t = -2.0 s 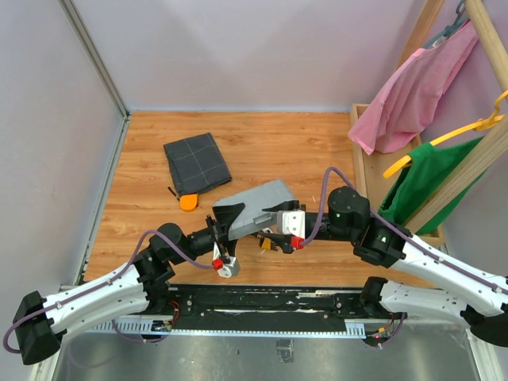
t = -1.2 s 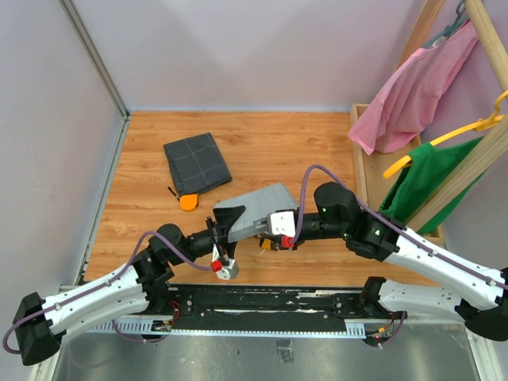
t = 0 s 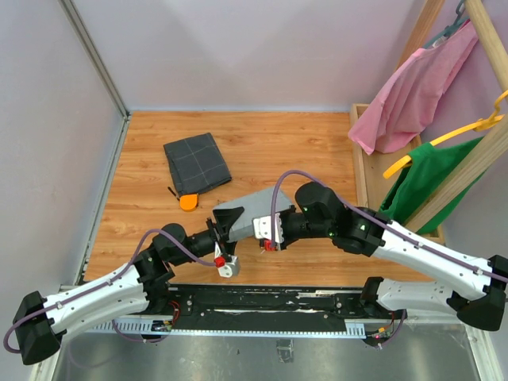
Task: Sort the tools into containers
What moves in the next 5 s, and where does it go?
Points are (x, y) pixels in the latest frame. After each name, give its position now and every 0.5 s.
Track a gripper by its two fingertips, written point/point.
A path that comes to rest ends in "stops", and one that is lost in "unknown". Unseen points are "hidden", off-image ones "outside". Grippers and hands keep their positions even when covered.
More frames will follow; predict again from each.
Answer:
grey plastic tool case: (256, 214) (259, 207) (262, 196) (266, 181) (275, 188) (280, 193) stops
robot's left gripper: (245, 211)/(247, 224) (243, 203)/(248, 219) (242, 195)/(252, 220) (217, 182)/(240, 205) (210, 185)/(236, 198) (213, 184)/(241, 194) (223, 191)/(251, 201) (233, 199)/(260, 208) (221, 185)/(248, 190) (214, 180)/(242, 185) (212, 182)/(239, 188)
robot's right gripper: (261, 226)/(261, 224) (261, 208)/(261, 206) (270, 186)/(270, 185) (273, 176)/(273, 175) (285, 187)/(285, 176) (295, 199)/(302, 184) (302, 213)/(321, 203) (301, 215)/(330, 211) (299, 216)/(327, 217) (299, 212)/(320, 227) (296, 213)/(310, 226)

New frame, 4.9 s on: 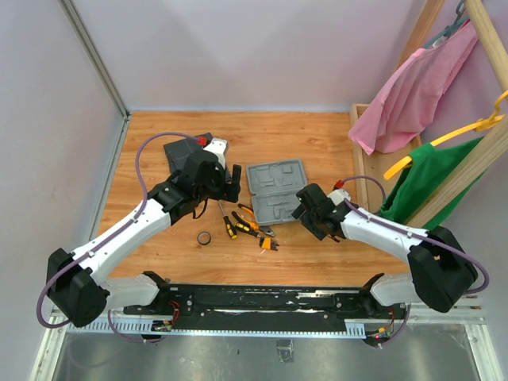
grey plastic tool case: (279, 192) (277, 191) (277, 190) (282, 185) (286, 186) stops
robot's right gripper: (297, 215)/(312, 228) (300, 213)/(305, 218) (313, 197)/(316, 200) (319, 173)/(326, 175) (322, 161)/(340, 163) (291, 177)/(312, 177) (277, 186)/(294, 187) (280, 187)/(289, 187) (283, 186)/(289, 185) (282, 184)/(288, 182) (281, 164)/(298, 159)

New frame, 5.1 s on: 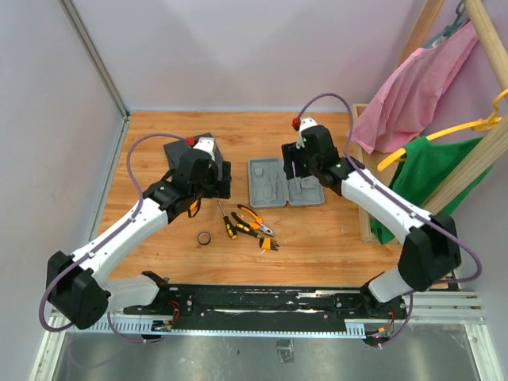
black and yellow screwdriver: (227, 221) (227, 221) (227, 221) (227, 221) (227, 221) (227, 221) (234, 220) (242, 218) (249, 216) stops
robot's left gripper: (201, 182)/(229, 185) (201, 201)/(227, 196) (208, 210)/(230, 202) (215, 215)/(231, 209) (221, 216)/(230, 214) (224, 216)/(228, 215) (223, 208)/(227, 207) (230, 206)/(234, 205) (247, 210)/(251, 210) (250, 211)/(253, 211) (252, 211)/(255, 211)
robot's right gripper: (285, 169)/(304, 164) (302, 198)/(326, 192) (309, 220)/(332, 219) (310, 227)/(333, 227) (310, 229)/(333, 230) (309, 230)/(332, 231) (304, 226)/(326, 226) (281, 222)/(298, 216) (259, 232)/(272, 226) (253, 229)/(264, 225) (249, 231)/(255, 228)

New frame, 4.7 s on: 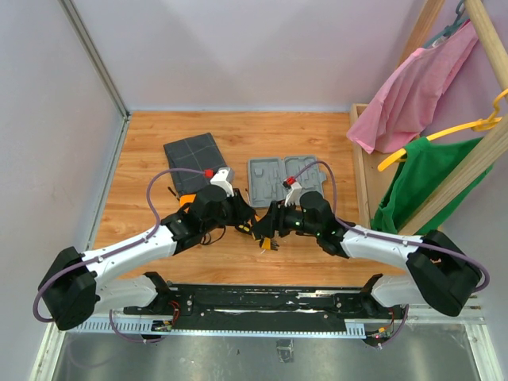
black and yellow screwdriver: (252, 217) (253, 217) (254, 217) (269, 204) (284, 191) (286, 184) (279, 181) (280, 186) (283, 186) stops
robot's left gripper: (252, 211)/(255, 211) (252, 210)/(255, 210) (248, 207)/(258, 208) (234, 197)/(254, 197) (223, 162)/(244, 157) (217, 146)/(234, 138) (217, 145)/(233, 137) (215, 144)/(230, 136) stops
robot's right gripper: (251, 228)/(260, 225) (250, 231)/(253, 229) (251, 230)/(256, 229) (265, 222)/(270, 220) (285, 201)/(291, 200) (282, 189)/(288, 188) (274, 189)/(281, 188) (277, 194)/(284, 193) (280, 195)/(289, 193) (285, 191)/(295, 189) (282, 191)/(292, 188)

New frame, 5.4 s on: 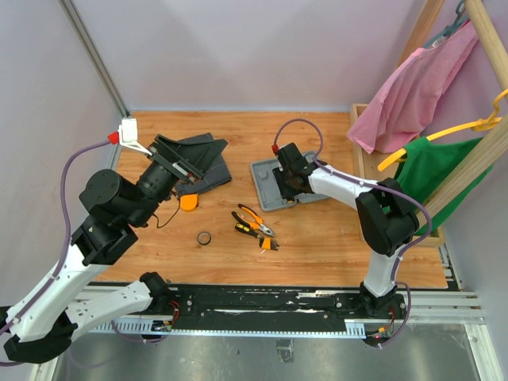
grey plastic tool case: (290, 181) (291, 181) (295, 189) (298, 193) (299, 193) (302, 193) (302, 193) (303, 194) (303, 194) (303, 195) (307, 197)
black and yellow screwdriver: (287, 186) (288, 187) (295, 194) (298, 198) (298, 198) (295, 198) (296, 198) (296, 199) (297, 199) stops
robot's left gripper: (214, 144)/(225, 139) (213, 147)/(225, 141) (215, 162)/(233, 154) (218, 174)/(239, 166) (230, 190)/(253, 185) (261, 196)/(278, 195) (275, 192)/(285, 192) (274, 197)/(283, 196) (275, 195)/(283, 194) stops
robot's right gripper: (284, 194)/(293, 191) (286, 199)/(295, 195) (292, 207)/(301, 203) (295, 212)/(305, 207) (294, 206)/(303, 202) (294, 196)/(303, 194) (293, 199)/(299, 197) (292, 199)/(298, 198) (293, 199)/(298, 198) (295, 200)/(299, 199) (296, 203)/(302, 202)

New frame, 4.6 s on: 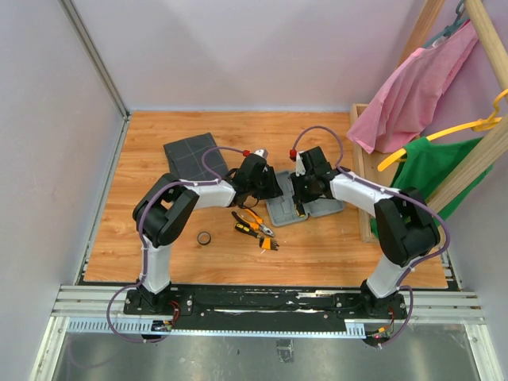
robot's left gripper: (275, 194)/(282, 193) (275, 189)/(283, 188) (275, 189)/(282, 188) (277, 186)/(286, 184) (287, 182)/(296, 180) (293, 181)/(297, 180) (294, 181)/(296, 181) (295, 181)/(295, 181) (295, 181)/(295, 181) (295, 181)/(295, 181) (294, 186)/(294, 186)
robot's right gripper: (296, 201)/(300, 200) (297, 206)/(304, 203) (302, 209)/(310, 207) (303, 212)/(309, 210) (302, 211)/(306, 210) (300, 210)/(304, 209) stops

